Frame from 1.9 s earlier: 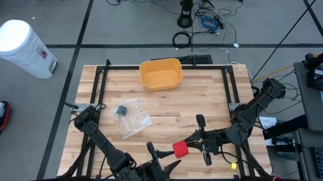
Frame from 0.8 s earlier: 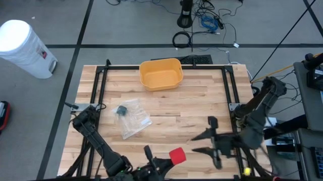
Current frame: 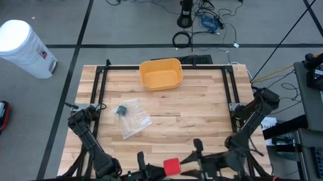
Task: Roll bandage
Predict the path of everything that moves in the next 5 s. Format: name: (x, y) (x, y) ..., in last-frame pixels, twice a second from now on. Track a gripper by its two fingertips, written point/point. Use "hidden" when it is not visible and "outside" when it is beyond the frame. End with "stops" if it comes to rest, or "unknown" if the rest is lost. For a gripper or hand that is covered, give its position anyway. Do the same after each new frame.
red bandage roll: (172, 167) (171, 170) (171, 170) (172, 174) (172, 176) (170, 169) (170, 168) (170, 168) (170, 168) stops
robot's left gripper: (170, 170)/(170, 171) (169, 174)/(169, 175) (169, 174)/(169, 175) (170, 177)/(170, 178) (170, 180)/outside (168, 173)/(168, 174) (168, 172)/(168, 173) (168, 172)/(168, 173) (168, 171)/(168, 173) (170, 169)/(170, 170) (170, 172)/(171, 173)
robot's right gripper: (181, 173)/(179, 165) (175, 170)/(174, 165) (176, 175)/(175, 170) (173, 168)/(173, 168) (173, 162)/(173, 162) (178, 168)/(177, 166) (177, 172)/(175, 163) (176, 171)/(175, 166) (175, 171)/(174, 167) (173, 168)/(173, 168) (173, 166)/(173, 166)

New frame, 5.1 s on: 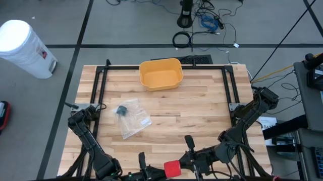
red bandage roll: (173, 169) (173, 170) (173, 170) (174, 171) (174, 173) (175, 174) (178, 174) (177, 164) (175, 163) stops
robot's left gripper: (170, 173)/(171, 174) (171, 175)/(171, 176) (170, 175)/(170, 176) (171, 177)/(172, 178) (173, 177)/(173, 179) (173, 178)/(173, 179) (175, 179)/(175, 180) (174, 167)/(174, 167) (172, 164)/(171, 164) (171, 164)/(171, 164) (169, 162)/(168, 161)
robot's right gripper: (173, 166)/(173, 166) (173, 163)/(173, 163) (173, 162)/(173, 162) (174, 162)/(174, 162) (174, 163)/(174, 161) (174, 164)/(174, 160) (177, 159)/(177, 155) (193, 164)/(194, 160) (195, 175)/(195, 169) (186, 169)/(187, 162) (185, 172)/(184, 163)

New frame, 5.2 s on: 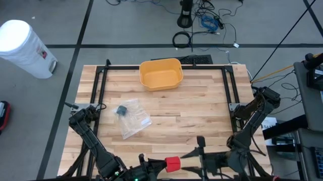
red bandage roll: (173, 164) (172, 164) (173, 163) (175, 161) (176, 159) (177, 160) (177, 160) (177, 160) (177, 160) (176, 158) (176, 157)
robot's left gripper: (169, 162)/(168, 162) (168, 162)/(168, 162) (169, 161)/(169, 161) (172, 156)/(172, 155) (173, 157)/(172, 156) (169, 166)/(167, 169) (163, 166)/(167, 179) (172, 159)/(174, 171) (174, 156)/(176, 167) (174, 152)/(176, 162) (175, 156)/(176, 160)
robot's right gripper: (181, 168)/(180, 159) (181, 168)/(179, 159) (180, 168)/(179, 159) (179, 169)/(177, 160) (177, 164)/(177, 163) (178, 165)/(178, 164) (179, 165)/(179, 165) (178, 163)/(178, 162) stops

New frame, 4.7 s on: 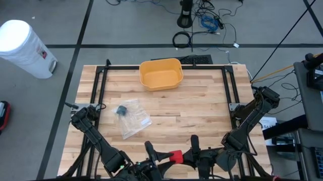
robot's left gripper: (174, 153)/(176, 160) (175, 155)/(176, 158) (175, 153)/(176, 158) (176, 153)/(176, 154) (175, 154)/(175, 154) (175, 155)/(175, 155) (174, 153)/(175, 155) (175, 156)/(175, 156) (174, 159)/(174, 159) (175, 169)/(175, 169) (174, 170)/(174, 171)

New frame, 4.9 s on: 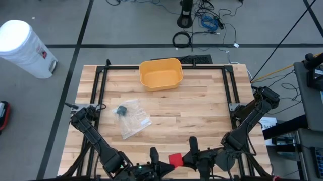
red bandage roll: (176, 160) (175, 157) (176, 160) (186, 176) (187, 179) (187, 178) stops
robot's left gripper: (174, 169)/(174, 170) (173, 173)/(172, 177) (167, 162)/(168, 166) (167, 162)/(168, 166) (173, 176)/(172, 180) (180, 174)/(179, 179) (178, 163)/(178, 168) (177, 159)/(178, 171) (178, 160)/(179, 172) (180, 163)/(180, 176) (180, 163)/(180, 176)
robot's right gripper: (177, 163)/(177, 162) (176, 162)/(176, 162) (177, 163)/(177, 163) outside outside outside outside outside outside outside outside

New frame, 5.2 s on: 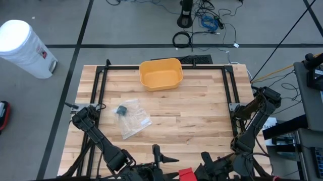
red bandage roll: (187, 176) (187, 174) (187, 173) (180, 169) (180, 170) (180, 170) (178, 167) (178, 165) (180, 166) (183, 157) (183, 157)
robot's left gripper: (179, 161)/(180, 173) (179, 163)/(180, 168) (180, 162)/(180, 162) (177, 166)/(177, 166) (176, 169)/(176, 170) (175, 168)/(175, 168) outside (170, 176)/(170, 177) (169, 172)/(169, 172) (174, 175)/(174, 175) (175, 161)/(177, 171)
robot's right gripper: outside outside outside (181, 174)/(181, 173) (181, 174)/(181, 173) (181, 173)/(181, 173) (181, 173)/(181, 172) (180, 171)/(180, 170) (183, 173)/(182, 173) (185, 161)/(185, 161) (185, 159)/(185, 159)

